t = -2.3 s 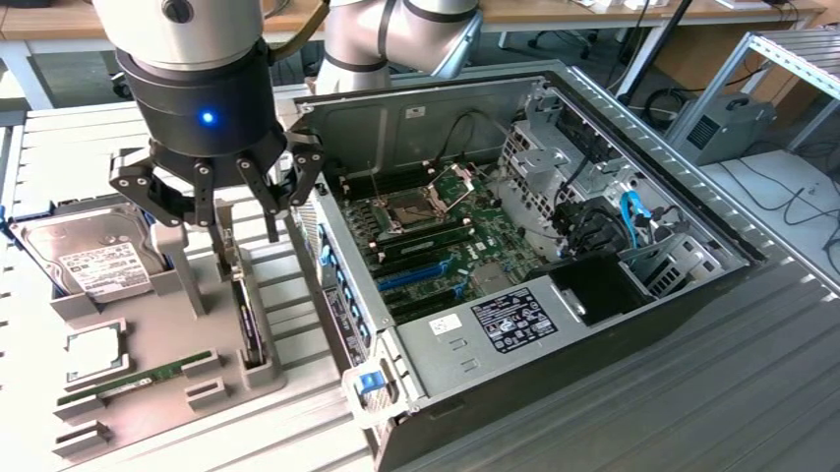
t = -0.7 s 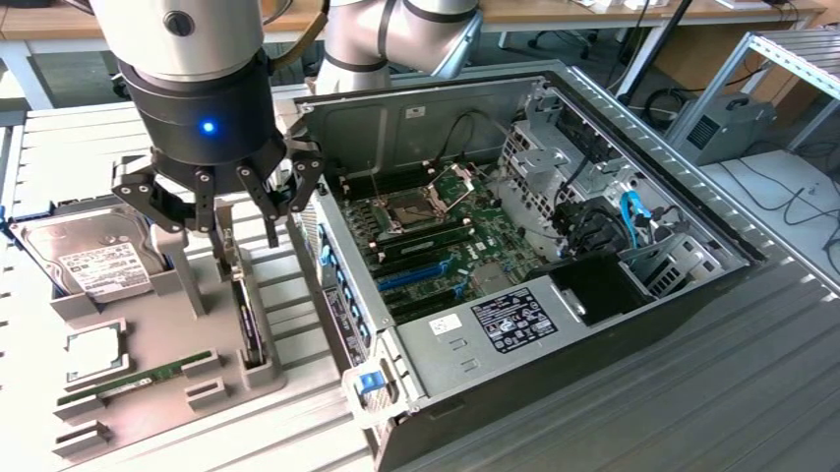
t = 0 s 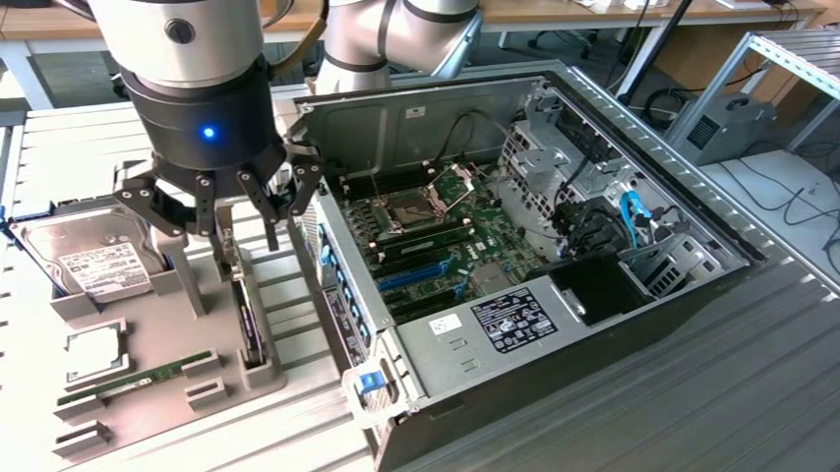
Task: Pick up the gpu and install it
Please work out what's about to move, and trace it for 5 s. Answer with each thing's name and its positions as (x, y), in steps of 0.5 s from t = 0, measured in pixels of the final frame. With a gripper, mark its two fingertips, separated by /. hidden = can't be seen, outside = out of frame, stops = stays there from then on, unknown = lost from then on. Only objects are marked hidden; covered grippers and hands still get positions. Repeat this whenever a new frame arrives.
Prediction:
gripper: (273, 244)/(226, 254) (273, 246)/(227, 255) (273, 248)/(227, 257) (273, 255)/(227, 264) (273, 260)/(228, 270) (273, 262)/(228, 271) (273, 263)/(228, 273) stops

